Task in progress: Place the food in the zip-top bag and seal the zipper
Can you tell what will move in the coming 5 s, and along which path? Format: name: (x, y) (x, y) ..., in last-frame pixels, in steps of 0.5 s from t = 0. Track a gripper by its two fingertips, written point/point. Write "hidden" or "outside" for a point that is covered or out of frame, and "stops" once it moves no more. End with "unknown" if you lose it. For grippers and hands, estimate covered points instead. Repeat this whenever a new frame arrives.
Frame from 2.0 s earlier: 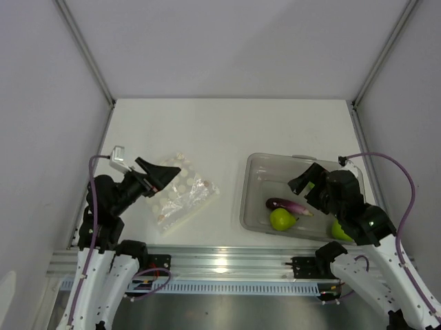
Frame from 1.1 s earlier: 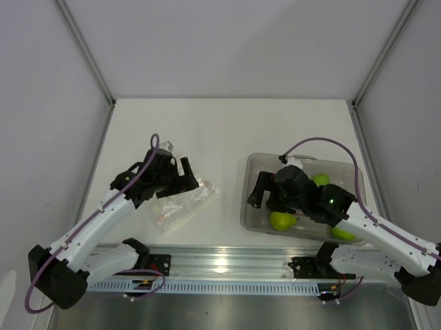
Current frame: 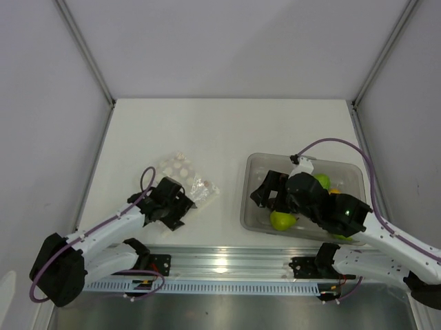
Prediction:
clear dotted zip-top bag: (179, 192) (178, 190) (176, 188) (174, 184) (174, 182) stops
robot's left gripper: (183, 222)/(195, 207) (185, 223)/(190, 206) (183, 219)/(185, 206) (178, 214)/(178, 214) (175, 202)/(175, 202) (172, 214)/(184, 196) (182, 209)/(187, 191) (184, 198)/(186, 188) (186, 206)/(190, 192) (178, 205)/(186, 189) (165, 193)/(176, 180)
robot's right gripper: (252, 195)/(274, 199) (256, 194)/(277, 198) (256, 194)/(278, 198) (257, 195)/(279, 199) (247, 202)/(271, 204) (244, 201)/(267, 202) (246, 199)/(269, 200) (248, 199)/(270, 201) (248, 200)/(271, 202) (230, 195)/(253, 196) (202, 175)/(223, 175)

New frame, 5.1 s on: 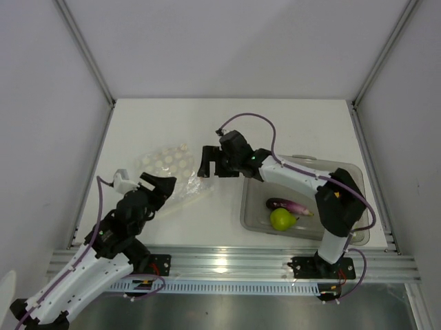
clear dotted zip-top bag: (172, 179) (172, 179) (171, 177) (168, 173) (200, 159) (218, 158) (221, 163) (219, 164) (216, 166) (216, 170) (214, 167)
robot's left gripper: (163, 191)/(174, 178) (157, 185)/(170, 174) (159, 184)/(172, 174) (157, 177)/(173, 169) (164, 168)/(182, 167) (178, 161)/(195, 168) (190, 162)/(203, 175) (193, 166)/(206, 179) (188, 163)/(201, 173) (192, 165)/(205, 176) (176, 161)/(192, 173)
robot's right gripper: (199, 175)/(219, 174) (197, 178)/(214, 176) (195, 187)/(198, 186) (190, 184)/(190, 184) (215, 147)/(215, 147) (231, 147)/(231, 147) (230, 154)/(230, 154) (226, 151)/(226, 151) (224, 155)/(224, 155) (219, 156)/(219, 156) (219, 153)/(219, 153)

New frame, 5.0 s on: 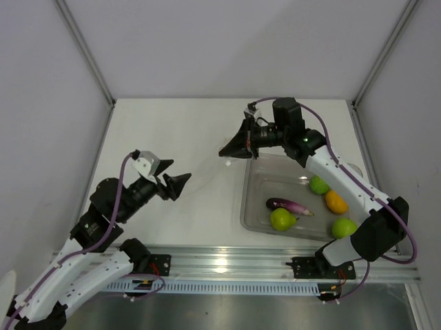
clear dotted zip-top bag: (214, 167) (214, 162) (210, 165) (210, 165) (201, 176) (197, 179) (194, 180) stops
robot's left gripper: (174, 160)/(191, 172) (181, 163)/(196, 176) (182, 163)/(198, 174) (184, 164)/(197, 175) (193, 167)/(193, 167) (193, 165)/(193, 165) (190, 173)/(190, 173) (191, 174)/(191, 174) (176, 169)/(176, 169) (177, 170)/(177, 170) (184, 173)/(184, 173)
robot's right gripper: (220, 154)/(220, 154) (216, 150)/(216, 150) (209, 151)/(209, 151) (210, 151)/(210, 151) (207, 149)/(211, 156) (226, 156)/(246, 163) (205, 173)/(219, 173) (194, 173)/(200, 174) (219, 177)/(219, 177) (229, 184)/(230, 184) (213, 177)/(232, 176)

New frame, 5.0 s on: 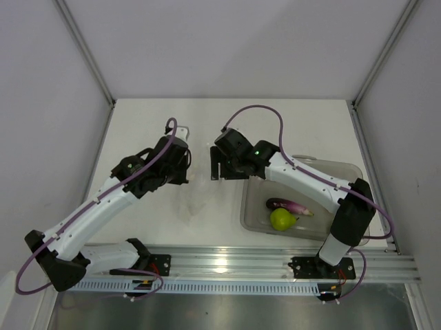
clear dotted zip-top bag: (196, 183) (198, 182) (198, 182) (200, 182) (201, 182) (202, 183) (202, 183) (204, 184) (206, 186) (204, 187) (199, 188)
purple eggplant: (288, 206) (288, 206) (288, 206) (288, 206) (288, 206) (286, 202) (280, 191) (266, 178) (234, 169) (212, 177) (211, 181)
robot's left gripper: (184, 173)/(184, 173) (188, 172)/(188, 172) (188, 172)/(188, 172) (191, 172)/(191, 172) (191, 172)/(191, 172) (192, 173)/(192, 173) (192, 174)/(192, 174) (193, 175)/(193, 175) (197, 177)/(197, 177) stops
robot's right gripper: (213, 177)/(232, 176) (235, 155)/(260, 158) (297, 171)/(320, 184) (288, 184)/(302, 205) (291, 190)/(297, 210) (285, 196)/(288, 211) (280, 194)/(284, 203) (262, 169)/(272, 174) (229, 156)/(240, 159) (209, 166)/(221, 169) (202, 170)/(227, 175)

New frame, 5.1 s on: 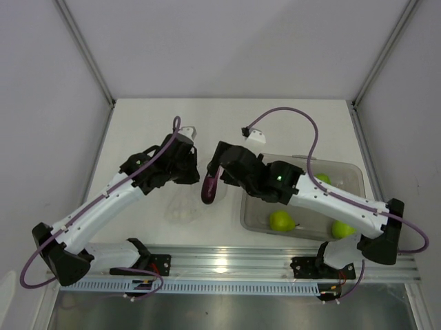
clear dotted zip-top bag: (198, 188) (203, 188) (202, 177) (202, 170) (210, 187) stops
purple eggplant: (212, 181) (214, 180) (207, 177) (203, 179) (215, 208) (212, 206) (202, 203) stops
robot's left gripper: (198, 176)/(198, 176) (201, 176)/(201, 176) (203, 175)/(203, 175) (196, 166)/(196, 166) (198, 175)/(198, 175) (199, 173)/(199, 173) (203, 173)/(203, 173) (203, 175)/(203, 175) stops
robot's right gripper: (210, 165)/(234, 171) (232, 165)/(249, 170) (224, 179)/(225, 179) (218, 153)/(218, 153) (236, 151)/(260, 156) (273, 190)/(298, 197) (269, 210)/(293, 216) (265, 213)/(288, 219) (269, 218)/(288, 222) (272, 215)/(287, 219) (262, 179)/(276, 182)

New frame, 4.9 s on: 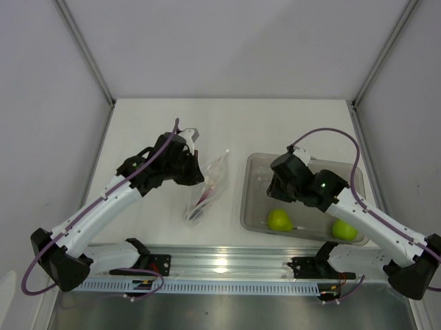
green pear: (280, 220) (280, 220) (280, 220) (278, 220) (276, 221) (276, 220) (276, 221) (268, 198) (234, 173) (213, 163) (217, 175)
robot's right gripper: (268, 190)/(274, 192) (268, 200)/(293, 204) (271, 220)/(297, 223) (265, 221)/(290, 223) (263, 214)/(287, 216) (262, 221)/(285, 222) (263, 221)/(283, 221) (260, 205)/(280, 207) (219, 161)/(238, 160) (198, 168)/(216, 165) (204, 180)/(223, 177)

